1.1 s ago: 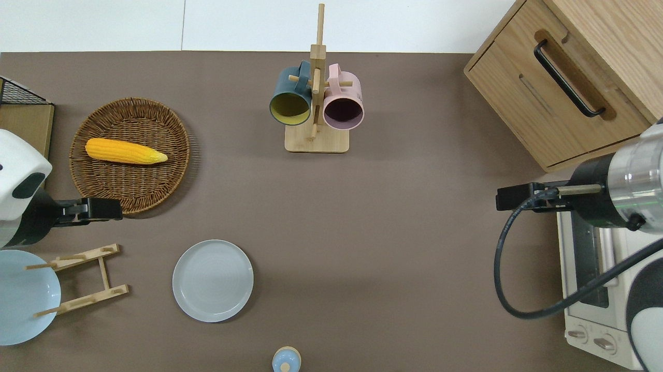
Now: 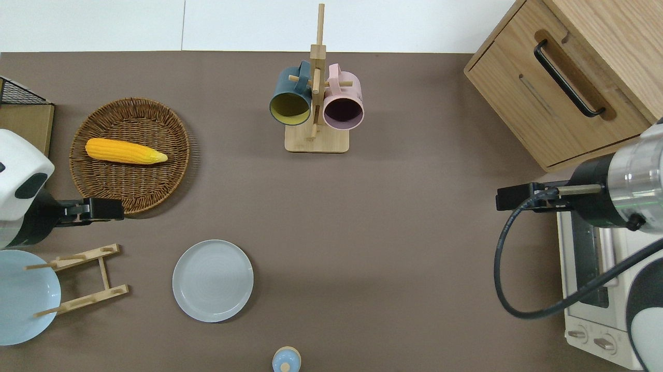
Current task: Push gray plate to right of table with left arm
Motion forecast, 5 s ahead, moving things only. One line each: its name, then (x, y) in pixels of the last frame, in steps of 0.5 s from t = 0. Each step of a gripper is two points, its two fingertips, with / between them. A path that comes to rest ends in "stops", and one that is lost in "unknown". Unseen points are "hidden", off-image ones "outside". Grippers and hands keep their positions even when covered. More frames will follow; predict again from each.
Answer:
gray plate: (212, 281) (212, 281) (212, 281) (212, 281) (212, 281) (213, 281) (217, 279) (231, 274) (270, 272) (305, 271) (336, 271)
robot's left gripper: (121, 214)/(65, 221) (123, 214)/(67, 221) (130, 222)/(77, 229) (159, 249)/(115, 256) (181, 278)/(144, 286) (185, 283)/(163, 289) (180, 286)/(179, 286) (195, 284)/(194, 284) (232, 284)/(231, 285) (277, 284)/(276, 284) (306, 286)/(305, 286)

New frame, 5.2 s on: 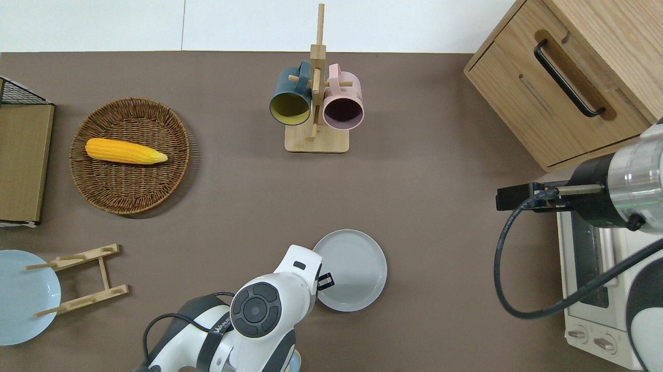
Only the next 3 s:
gray plate: (348, 271) (357, 269) (364, 266) stops
robot's left gripper: (313, 287)/(312, 287) (325, 285)/(324, 285) (334, 280)/(331, 281) (345, 273)/(313, 285) (294, 242)/(253, 249) (217, 216)/(173, 220) (158, 210)/(108, 213)

